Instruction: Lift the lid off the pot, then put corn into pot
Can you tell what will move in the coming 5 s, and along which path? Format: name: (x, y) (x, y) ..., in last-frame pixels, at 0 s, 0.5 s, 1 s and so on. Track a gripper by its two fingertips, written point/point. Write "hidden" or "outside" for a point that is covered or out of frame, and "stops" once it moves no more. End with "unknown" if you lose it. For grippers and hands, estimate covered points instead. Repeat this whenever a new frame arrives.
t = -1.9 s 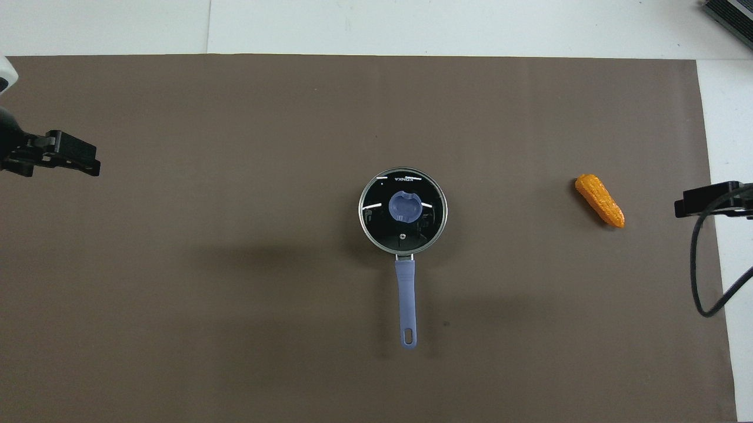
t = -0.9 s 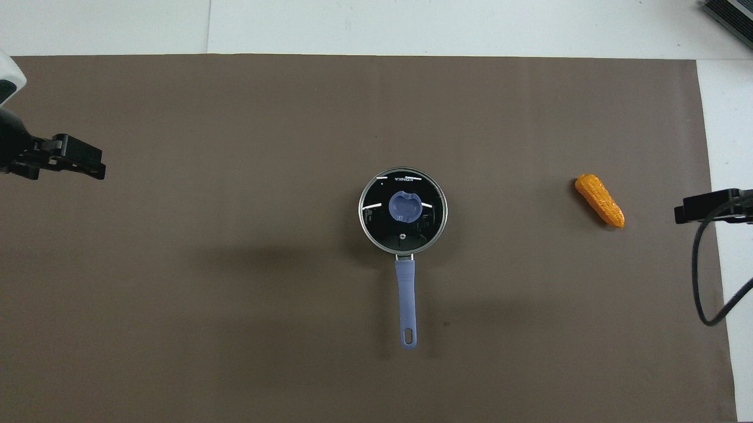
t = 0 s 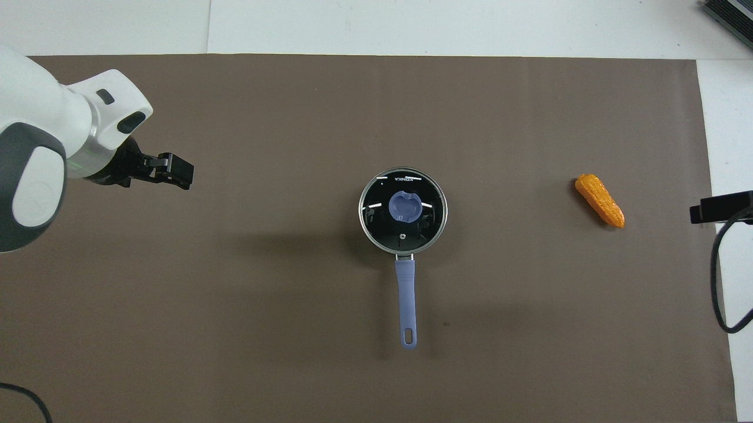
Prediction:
glass lid with blue knob: (404, 211) (404, 211) (404, 211) (404, 211) (404, 211) (404, 211) (405, 210) (401, 199) (355, 172) (283, 155) (225, 167)
orange corn cob: (600, 201) (600, 201) (600, 201) (600, 201) (600, 201) (600, 201) (600, 200) (602, 197) (628, 194) (620, 194) (535, 206)
robot's left gripper: (182, 182)/(127, 180) (262, 184)/(211, 185) (321, 192)/(274, 198) (368, 199)/(320, 209) (414, 202)/(369, 216) (424, 202)/(381, 217) (419, 204)/(389, 214) (411, 194)/(384, 204) (362, 162)/(340, 167) (290, 152)/(268, 153) (231, 163)/(210, 161)
robot's right gripper: outside/(695, 215) (736, 208)/(682, 226) (679, 188)/(646, 219) (640, 181)/(614, 211) (621, 180)/(597, 211) (616, 183)/(594, 211) (605, 185)/(589, 207) (602, 188)/(592, 200) (628, 182)/(615, 193) (632, 187)/(614, 195) (543, 200)/(522, 203)

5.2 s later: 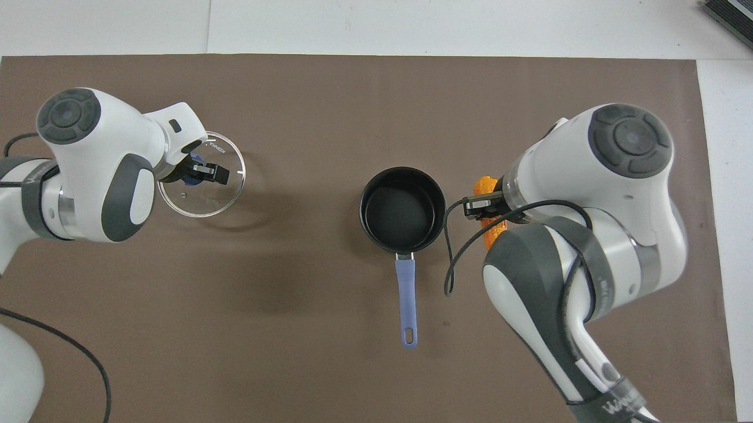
glass lid with blue knob: (202, 174) (156, 207) (155, 223) stops
orange corn cob: (492, 213) (432, 211) hidden hidden hidden hidden hidden (401, 217) stops
robot's left gripper: (209, 175)/(190, 172) (162, 209)/(142, 205) (162, 224)/(135, 219) (157, 203)/(113, 197) (155, 175)/(106, 173) (131, 166)/(75, 164) (108, 185)/(48, 184) (94, 185)/(32, 184) stops
robot's right gripper: (500, 211)/(479, 213) (442, 204)/(422, 205) (412, 204)/(394, 206) (413, 210)/(396, 212) (413, 211)/(396, 213) (415, 206)/(398, 209) (411, 207)/(394, 210) (423, 202)/(386, 208) (511, 174)/(461, 177) (610, 198)/(552, 198) (688, 205)/(629, 204)

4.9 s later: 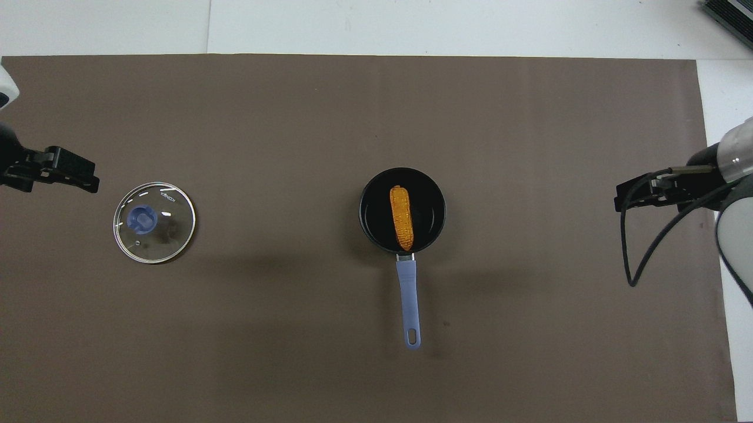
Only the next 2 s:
robot's right gripper: (680, 205)/(621, 204) (723, 198)/(658, 196) outside/(696, 213) outside/(692, 215) outside/(690, 217)

